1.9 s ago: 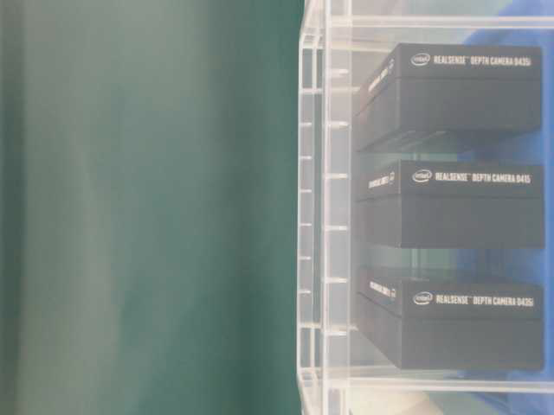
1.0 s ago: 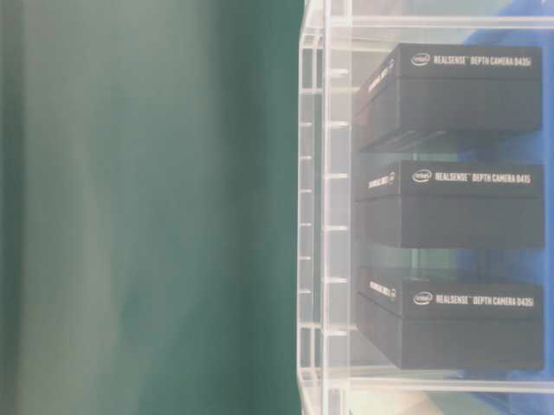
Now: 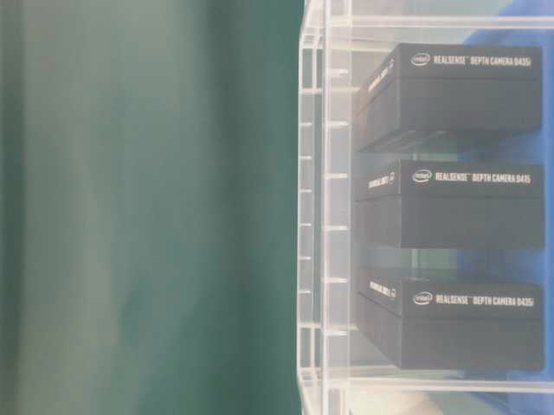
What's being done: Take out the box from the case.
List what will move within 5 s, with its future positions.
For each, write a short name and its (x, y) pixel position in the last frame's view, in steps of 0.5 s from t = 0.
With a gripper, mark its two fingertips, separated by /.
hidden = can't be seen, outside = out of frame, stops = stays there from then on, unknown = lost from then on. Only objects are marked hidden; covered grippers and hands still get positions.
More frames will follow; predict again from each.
robot's right gripper: outside outside outside outside outside outside outside outside outside outside (229, 58)/outside

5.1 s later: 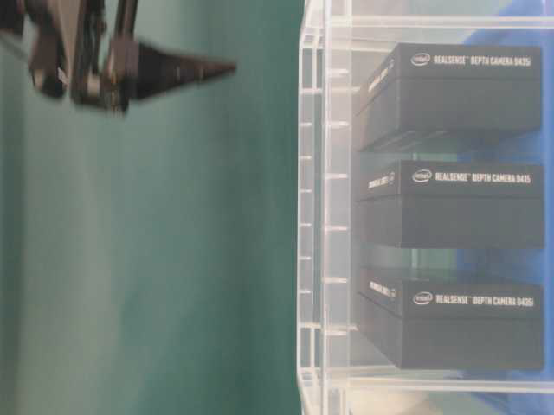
robot's right gripper: (230, 78)/outside (248, 203)/(263, 103) (257, 262)/(274, 162) (264, 267)/(281, 167) (264, 267)/(280, 167) (267, 257)/(280, 157) (276, 261)/(289, 160) (294, 263)/(303, 162) (335, 263)/(342, 163) (364, 258)/(373, 160) (399, 264)/(409, 166)

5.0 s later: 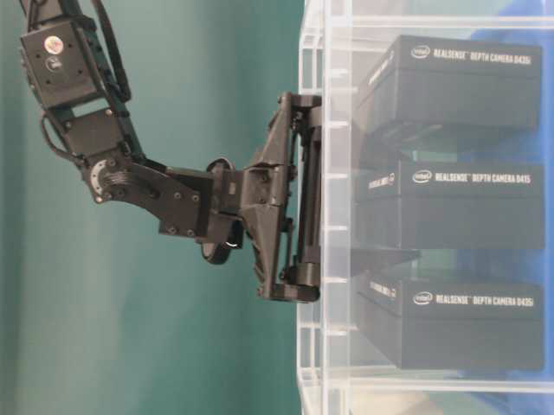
black RealSense D415 box: (452, 206) (452, 206) (452, 210) (420, 210) (363, 207) (277, 199) (217, 194) stops
robot's right gripper: (401, 264)/(411, 166) (415, 265)/(424, 167) (417, 261)/(425, 185) (399, 256)/(404, 180) (339, 248)/(341, 172) (245, 245)/(250, 170) (187, 238)/(193, 162) stops

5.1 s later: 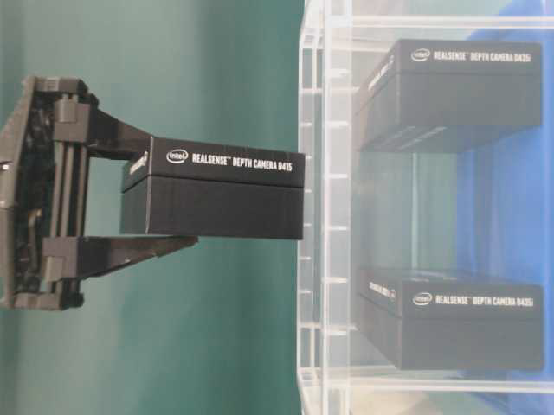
black RealSense D415 box: (215, 189) (204, 187) (179, 141) (220, 138) (369, 151) (510, 162) (550, 169) (550, 183) stops
robot's right gripper: (184, 239)/(187, 157) (165, 253)/(170, 149) (136, 244)/(145, 103) (131, 241)/(141, 96) (300, 271)/(305, 125) (518, 265)/(527, 113) outside outside (336, 256)/(356, 84) (264, 254)/(283, 88) (234, 75)/outside

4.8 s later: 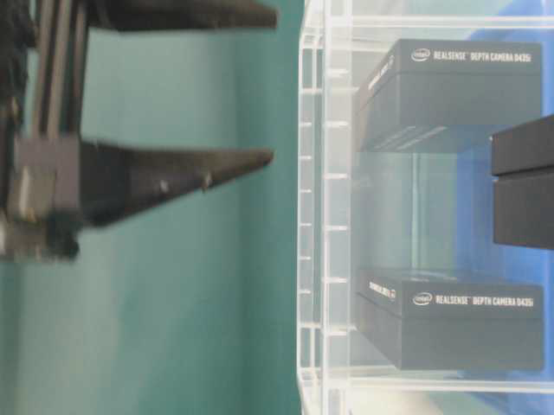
robot's left gripper: outside outside outside outside outside outside outside (194, 383)/(180, 298) (198, 339)/(186, 253) (199, 339)/(188, 252) (199, 354)/(192, 266)
robot's right gripper: (256, 172)/(261, 8) outside outside outside outside outside outside outside stops

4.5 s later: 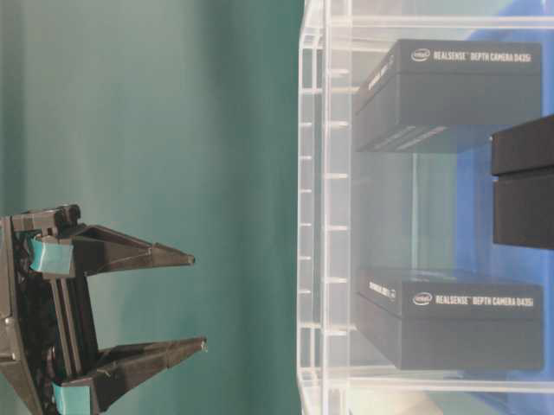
robot's left gripper: (199, 340)/(188, 253) (198, 354)/(191, 266) (205, 358)/(199, 271) (226, 358)/(221, 272) (265, 353)/(258, 267) (308, 353)/(304, 269) (349, 358)/(346, 273) (365, 355)/(362, 271) (373, 352)/(368, 268) (382, 352)/(377, 269) (400, 363)/(398, 279)

